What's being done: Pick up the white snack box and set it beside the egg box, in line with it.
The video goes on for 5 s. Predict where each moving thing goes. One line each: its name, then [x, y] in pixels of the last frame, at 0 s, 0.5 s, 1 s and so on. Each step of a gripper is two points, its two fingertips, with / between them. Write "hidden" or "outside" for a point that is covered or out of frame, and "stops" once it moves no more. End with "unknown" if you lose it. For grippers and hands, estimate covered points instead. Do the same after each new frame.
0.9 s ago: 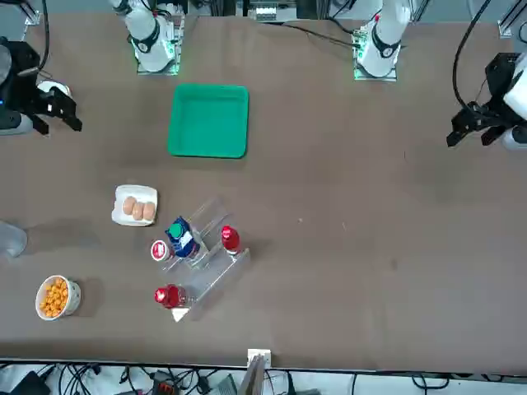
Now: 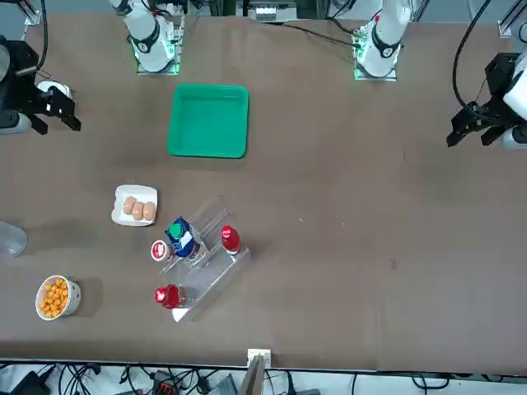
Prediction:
white snack box: [52, 98] [52, 98] [52, 98] [52, 98] [52, 98] [52, 98] [52, 98] [52, 98] [50, 97] [40, 93] [38, 140]
left gripper: [79, 129]/[44, 133] [80, 115]/[47, 117] [67, 98]/[44, 98] [52, 93]/[37, 90] [59, 94]/[31, 90] [67, 101]/[25, 103] [74, 104]/[30, 109] [76, 106]/[34, 112] [71, 106]/[30, 110] [57, 98]/[12, 107] [58, 142]/[14, 155]

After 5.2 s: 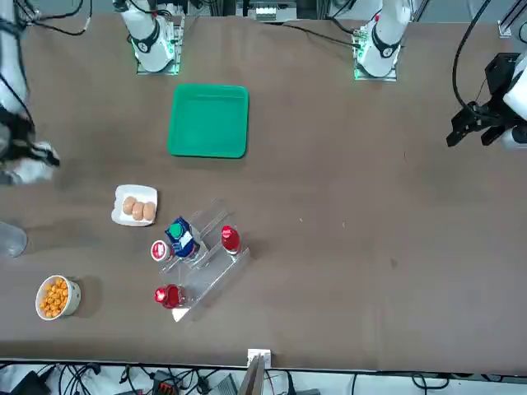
white snack box: [38, 163] [66, 191] [71, 195] [78, 201] stops
left gripper: [59, 164]/[15, 179] [87, 191]/[63, 222] [93, 196]/[73, 228] [98, 200]/[82, 232] [102, 201]/[85, 233] [95, 186]/[75, 211] [86, 167]/[60, 181] [76, 147]/[46, 151] [78, 137]/[46, 140] [83, 131]/[51, 135] [88, 124]/[56, 129]

